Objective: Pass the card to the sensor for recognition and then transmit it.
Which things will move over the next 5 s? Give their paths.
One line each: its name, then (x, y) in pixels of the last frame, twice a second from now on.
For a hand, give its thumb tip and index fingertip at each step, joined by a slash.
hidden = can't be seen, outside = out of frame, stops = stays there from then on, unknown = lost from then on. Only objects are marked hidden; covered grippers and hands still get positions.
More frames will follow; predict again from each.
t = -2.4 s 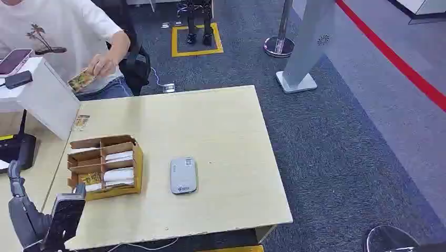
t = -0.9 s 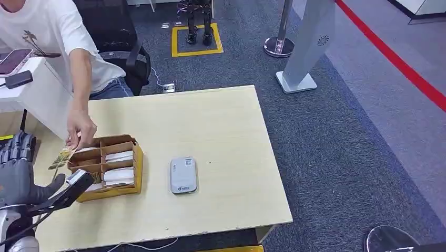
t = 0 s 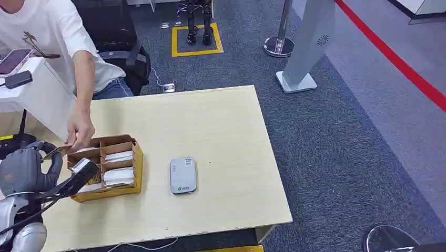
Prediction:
yellow printed card: (57, 151) (61, 134) (103, 120) (120, 136) (138, 152) (138, 163) (141, 170) (147, 174) (153, 177) (172, 172) (192, 173)
robot hand: (56, 155)/(52, 148) (63, 139)/(57, 131) (103, 123)/(100, 116) (119, 139)/(116, 132) (136, 155)/(132, 148) (136, 167)/(133, 159) (139, 173)/(135, 166) (144, 177)/(141, 170) (150, 181)/(146, 174) (171, 175)/(168, 169) (190, 175)/(188, 168)
human hand on the right: (70, 144)/(71, 152) (63, 127)/(70, 141) (107, 115)/(115, 119) (104, 120)/(111, 124) (101, 125)/(106, 129) (101, 125)/(106, 130) (101, 125)/(112, 131) (101, 126)/(120, 133) (100, 126)/(129, 135) (104, 132)/(133, 138) (106, 136)/(134, 140)

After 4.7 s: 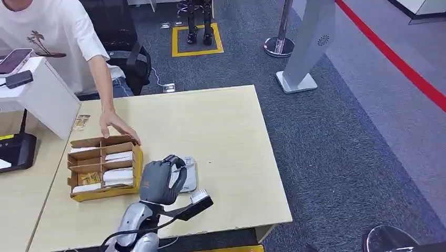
yellow printed card: (183, 168) (198, 177) (174, 189) (157, 175) (153, 165) (165, 167) (170, 174) (156, 169) (119, 156) (82, 142) (43, 134)
robot hand: (183, 170)/(180, 164) (195, 178)/(192, 171) (170, 193)/(167, 186) (156, 178)/(152, 171) (152, 167)/(149, 161) (164, 170)/(159, 163) (169, 177)/(165, 170) (155, 172)/(151, 166) (118, 160)/(113, 153) (80, 147)/(74, 140) (41, 139)/(34, 133)
human hand on the right: (107, 136)/(133, 140) (106, 135)/(134, 141) (105, 126)/(114, 132) (105, 126)/(114, 133) (104, 127)/(113, 133) (104, 127)/(113, 133) (104, 127)/(113, 133) (100, 127)/(108, 134) (89, 127)/(96, 135) (79, 127)/(84, 137) (54, 126)/(53, 133)

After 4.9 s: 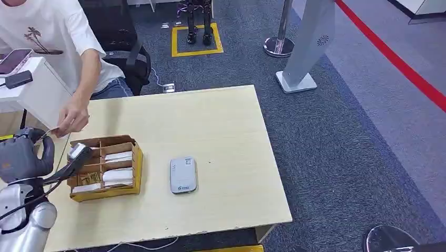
yellow printed card: (48, 134) (23, 135) (58, 108) (64, 114) (71, 119) (77, 125) stops
robot hand: (47, 139)/(40, 132) (19, 143)/(12, 138) (46, 151)/(0, 145) (58, 164)/(21, 146) (71, 178)/(42, 147) (83, 191)/(63, 148) (84, 187)/(67, 145) (86, 184)/(71, 142) (85, 193)/(69, 150) (85, 206)/(66, 163) (90, 205)/(71, 163)
human hand on the right: (59, 126)/(58, 134) (34, 125)/(34, 131) (69, 101)/(68, 107) (58, 84)/(52, 87) (47, 68)/(36, 66) (36, 51)/(20, 46) (34, 54)/(19, 49) stops
human hand on the left: outside outside outside outside outside (2, 56)/(17, 40) (3, 55)/(12, 46) (3, 54)/(9, 51) (4, 54)/(13, 54) (4, 54)/(14, 53) (3, 54)/(14, 49)

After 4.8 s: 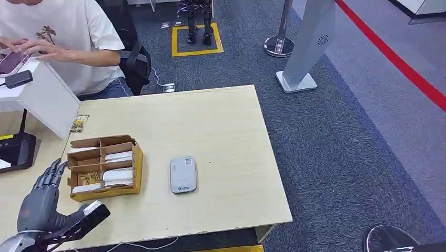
robot hand: (86, 205)/(67, 163) (95, 205)/(78, 163) (98, 202)/(82, 160) (90, 194)/(76, 151) (80, 184)/(71, 139) (74, 185)/(68, 139) (44, 182)/(39, 136) (13, 179)/(11, 133) (25, 168)/(27, 124) (41, 164)/(47, 122) (40, 207)/(46, 156)

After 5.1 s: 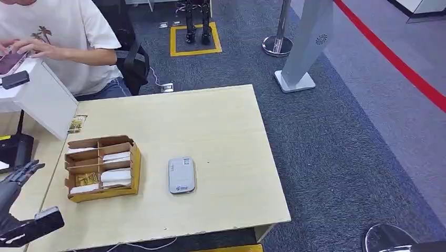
robot hand: (40, 218)/(45, 164) (50, 238)/(51, 183) (62, 218)/(62, 168) (75, 198)/(74, 154) (73, 212)/(70, 164) (71, 226)/(66, 175) (69, 239)/(63, 185) (72, 242)/(65, 187) (67, 242)/(57, 188) (58, 240)/(47, 185) (47, 237)/(35, 181)
human hand on the left: (1, 55)/(7, 52) (3, 54)/(12, 50) (2, 54)/(12, 48) (2, 54)/(12, 47) (2, 54)/(14, 44) (2, 54)/(16, 42) (2, 54)/(18, 40) (3, 53)/(13, 52) (3, 53)/(14, 52) (3, 54)/(12, 53) (3, 54)/(9, 53)

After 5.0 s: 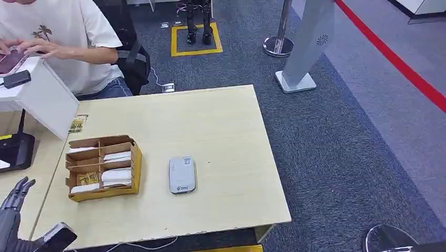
yellow printed card: (119, 185) (119, 185) (119, 185) (119, 185) (119, 185) (119, 185) (121, 181) (121, 172) stops
robot hand: (47, 237)/(35, 181) (55, 235)/(45, 177) (56, 226)/(45, 168) (52, 231)/(40, 175) (49, 236)/(34, 181) (57, 236)/(43, 185) (96, 196)/(86, 153) (124, 132)/(131, 88) (109, 125)/(116, 79) (105, 158)/(104, 113) (101, 190)/(92, 148)

